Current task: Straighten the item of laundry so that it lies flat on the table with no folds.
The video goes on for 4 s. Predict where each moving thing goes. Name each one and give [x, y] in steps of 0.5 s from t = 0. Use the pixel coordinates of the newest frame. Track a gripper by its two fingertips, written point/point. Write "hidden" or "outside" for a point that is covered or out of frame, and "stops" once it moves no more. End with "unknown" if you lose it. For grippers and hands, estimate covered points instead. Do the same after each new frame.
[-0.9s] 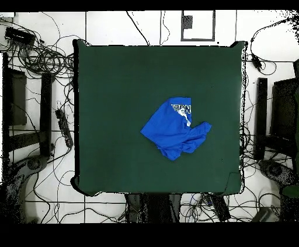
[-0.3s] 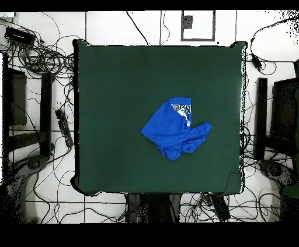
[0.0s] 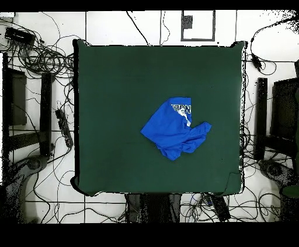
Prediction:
gripper: outside outside outside outside [285, 229]/outside [273, 221]/[298, 234] [266, 190]/[286, 201] [258, 169]/[277, 177] [239, 165]/[256, 169]

